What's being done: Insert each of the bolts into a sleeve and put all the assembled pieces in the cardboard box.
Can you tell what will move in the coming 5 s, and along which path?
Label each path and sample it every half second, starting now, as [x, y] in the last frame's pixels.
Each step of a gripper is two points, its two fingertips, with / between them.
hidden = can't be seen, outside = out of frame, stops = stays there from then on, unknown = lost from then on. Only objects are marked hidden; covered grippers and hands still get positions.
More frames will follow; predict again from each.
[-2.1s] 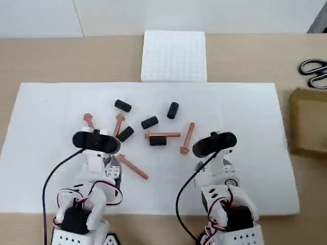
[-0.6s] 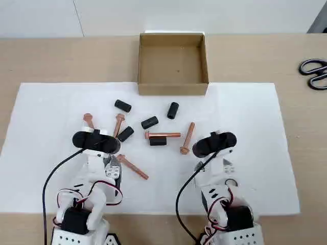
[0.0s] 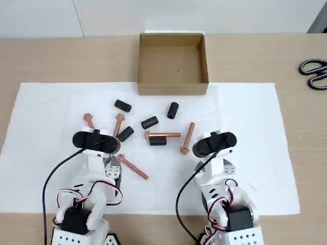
left gripper: [105, 148]/[108, 149] [105, 148]/[108, 149] [105, 148]/[108, 149] [105, 148]/[108, 149] [110, 143]/[113, 143] [111, 123]/[114, 124] [114, 113]/[118, 113] [111, 112]/[115, 112] [98, 111]/[106, 109] [90, 118]/[102, 116] [87, 118]/[98, 116]
right gripper: [206, 150]/[210, 149] [206, 150]/[210, 149] [206, 150]/[210, 149] [206, 150]/[210, 149] [208, 147]/[212, 146] [215, 140]/[219, 139] [212, 127]/[216, 127] [193, 115]/[198, 114] [188, 115]/[198, 114] [175, 106]/[188, 108] [168, 107]/[182, 110]

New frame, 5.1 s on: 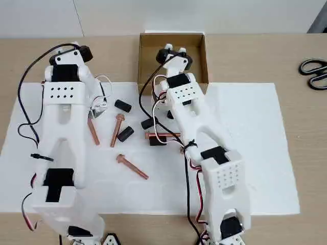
black sleeve: [173, 110] [177, 111] [181, 111] [182, 107] hidden hidden hidden hidden hidden hidden [191, 129]
copper bolt: [92, 129] [92, 129] [92, 129] [92, 129] [92, 129] [92, 129] [92, 129] [92, 129] [92, 129] [90, 129] [98, 108]
left gripper: [87, 118]/[97, 116] [87, 118]/[97, 116] [87, 118]/[97, 116] [89, 120]/[99, 117] [89, 120]/[99, 117] [88, 121]/[99, 118] [89, 122]/[105, 117] [86, 124]/[105, 117] [83, 125]/[99, 122] [84, 125]/[93, 123] [93, 101]/[101, 100]
right gripper: [167, 107]/[181, 110] [171, 108]/[184, 110] [176, 108]/[186, 110] [177, 105]/[188, 107] [186, 109]/[198, 109] [198, 128]/[209, 126] [192, 137]/[202, 134] [191, 137]/[202, 134] [191, 137]/[202, 134] [191, 137]/[202, 134] [188, 134]/[199, 131]

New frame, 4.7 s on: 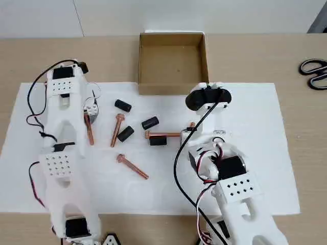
black sleeve: hidden [191, 129] hidden [177, 107] [179, 109] stops
copper bolt: [89, 129] [104, 94] [122, 108] [134, 83] [151, 76] [157, 66] [163, 84] [163, 83] [165, 84] [167, 87] [169, 88]
left gripper: [84, 124]/[91, 122] [99, 86]/[107, 85] [118, 95]/[126, 96] [124, 71]/[137, 70] [138, 65]/[153, 64] [149, 55]/[165, 57] [160, 73]/[176, 76] [160, 72]/[176, 73] [161, 74]/[178, 75] [163, 78]/[179, 80] [165, 78]/[183, 82]
right gripper: [191, 137]/[202, 134] [186, 132]/[197, 129] [173, 122]/[183, 118] [170, 108]/[182, 103] [171, 107]/[184, 101] [171, 108]/[184, 102] [171, 108]/[184, 102] [173, 104]/[185, 99] stops

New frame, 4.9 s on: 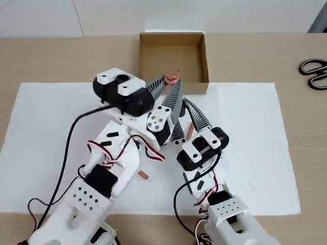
black sleeve: [179, 108] [179, 108] [179, 108] [179, 108] [179, 109] hidden hidden hidden hidden hidden [199, 65]
copper bolt: [168, 86] [174, 95] [180, 104] [180, 108] [182, 97] [190, 69] [192, 55] [192, 60] hidden hidden [199, 65]
left gripper: [165, 76]/[181, 79] [169, 87]/[191, 96] [173, 98]/[201, 113] [135, 66]/[173, 80] [100, 46]/[135, 56] [84, 63]/[100, 67] [73, 76]/[77, 76] [70, 84]/[74, 84] [68, 89]/[72, 89] stops
right gripper: [173, 104]/[185, 99] [173, 104]/[185, 99] [173, 105]/[185, 100] [172, 105]/[185, 100] [175, 95]/[188, 91] [184, 69]/[195, 66] [186, 56]/[196, 54] [182, 60]/[194, 58] [180, 62]/[195, 59] [166, 75]/[180, 70] [139, 94]/[152, 88]

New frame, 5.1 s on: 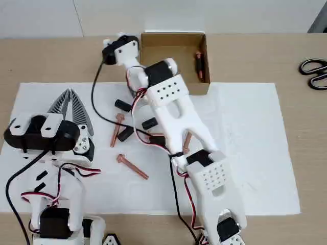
black sleeve: [123, 106] [123, 106] [123, 106] hidden hidden hidden hidden hidden hidden hidden [172, 109]
copper bolt: [117, 130] [117, 130] [117, 130] [116, 130] [111, 131] stops
left gripper: [68, 89]/[72, 89] [63, 105]/[67, 105] [37, 108]/[41, 108] [37, 108]/[41, 108] [39, 108]/[42, 108] [46, 108]/[49, 108] [53, 108]/[57, 108] [58, 108]/[62, 108] [62, 110]/[65, 110] [66, 116]/[69, 116] [70, 120]/[73, 120]
right gripper: [133, 99]/[146, 92] [129, 99]/[142, 91] [118, 109]/[131, 100] [119, 112]/[129, 101] [118, 111]/[126, 102] [123, 107]/[131, 99] [127, 103]/[136, 95] [133, 99]/[142, 93] [156, 102]/[165, 98] [170, 113]/[180, 110] [168, 114]/[178, 109]

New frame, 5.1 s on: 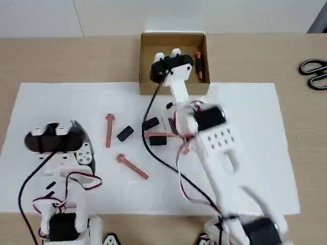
black sleeve: [172, 109] [191, 110] [197, 107] [204, 106] [208, 113] [208, 115] [208, 115] [206, 115] [194, 118] [186, 113] [186, 112]
copper bolt: [109, 130] [109, 130] [109, 130] [109, 130] [109, 130] [109, 130] [110, 130] [109, 126] [107, 107] [129, 105] [109, 71]
left gripper: [71, 120]/[74, 120] [80, 130]/[83, 130] [81, 126]/[85, 126] [99, 120]/[104, 121] [102, 122]/[114, 123] [104, 124]/[119, 125] [105, 125]/[116, 125] [106, 120]/[114, 120] [104, 98]/[112, 98] [126, 90]/[135, 91] [102, 65]/[118, 66]
right gripper: [168, 112]/[178, 108] [184, 109]/[196, 105] [191, 105]/[203, 102] [197, 107]/[210, 104] [202, 113]/[214, 110] [202, 114]/[215, 111] [202, 114]/[215, 111] [199, 115]/[212, 111] [187, 118]/[200, 113] [179, 113]/[193, 107] [179, 113]/[193, 107]

